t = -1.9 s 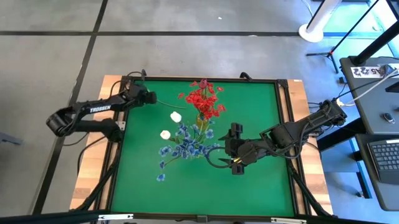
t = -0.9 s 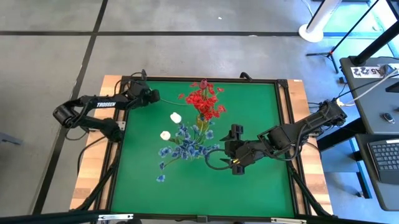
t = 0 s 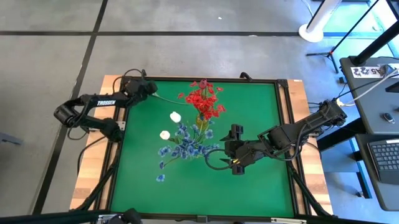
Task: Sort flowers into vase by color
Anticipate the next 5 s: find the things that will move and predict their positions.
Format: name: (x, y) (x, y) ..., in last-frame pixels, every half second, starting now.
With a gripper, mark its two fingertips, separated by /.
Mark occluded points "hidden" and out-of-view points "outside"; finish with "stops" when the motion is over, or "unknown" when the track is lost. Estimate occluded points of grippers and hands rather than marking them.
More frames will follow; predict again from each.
dark red tulip: (154, 95) (153, 94) (160, 90) (160, 84) (160, 78) (160, 72) (177, 83) (195, 94) (197, 101) (199, 97) (222, 90)
robot's left gripper: (148, 92)/(151, 90) (152, 94)/(152, 94) (160, 88)/(160, 88) (150, 72)/(150, 72) (140, 62)/(140, 62) (153, 67)/(153, 67) (175, 87)/(175, 87) (187, 101)/(187, 101) (192, 106)/(192, 106) (184, 102)/(184, 103) (168, 96)/(169, 105)
robot's right gripper: (220, 159)/(221, 141) (222, 163)/(221, 145) (222, 164)/(222, 146) (219, 164)/(220, 146) (215, 157)/(217, 138) (203, 132)/(208, 111) (197, 117)/(195, 97) (191, 115)/(191, 101) (190, 111)/(190, 108) (197, 108)/(197, 108) (214, 101)/(214, 101)

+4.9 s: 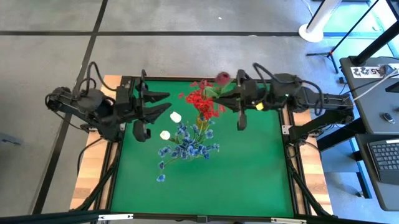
dark red tulip: (217, 90) (243, 94) (245, 92) (246, 91) (235, 89) (228, 90) (222, 92) (216, 94) (217, 94) (216, 95) (209, 98)
red blossom sprig: (203, 103) (203, 103) (203, 103) (203, 103) (203, 103) (200, 104) (198, 104) (195, 104) stops
robot's left gripper: (170, 96)/(170, 104) (167, 98)/(169, 106) (157, 96)/(158, 103) (161, 101)/(163, 107) stops
robot's right gripper: (211, 100)/(211, 100) (226, 100)/(226, 100) (233, 94)/(233, 94) (230, 97)/(230, 97) (221, 95)/(221, 95) (210, 99)/(210, 99) (208, 97)/(208, 97) (205, 98)/(205, 98) (203, 100)/(203, 100) (206, 98)/(206, 98) (201, 103)/(201, 103)

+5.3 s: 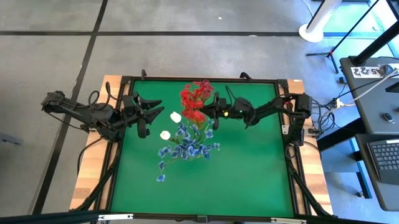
dark red tulip: (203, 100) (209, 111) (209, 116) stops
robot's left gripper: (162, 102)/(164, 108) (162, 102)/(164, 108) (161, 101)/(163, 107) (162, 102)/(164, 108) (159, 102)/(160, 108) (163, 115)/(164, 120) (156, 113)/(156, 113) (157, 119)/(157, 119) (159, 123)/(159, 123) stops
robot's right gripper: (198, 108)/(198, 108) (199, 115)/(199, 110) (205, 119)/(205, 107) (216, 121)/(216, 107) (225, 120)/(226, 107) (235, 120)/(235, 110) (260, 116)/(259, 113) (264, 117)/(263, 116) (253, 117)/(253, 117) (252, 118)/(252, 117) (251, 119)/(251, 119)

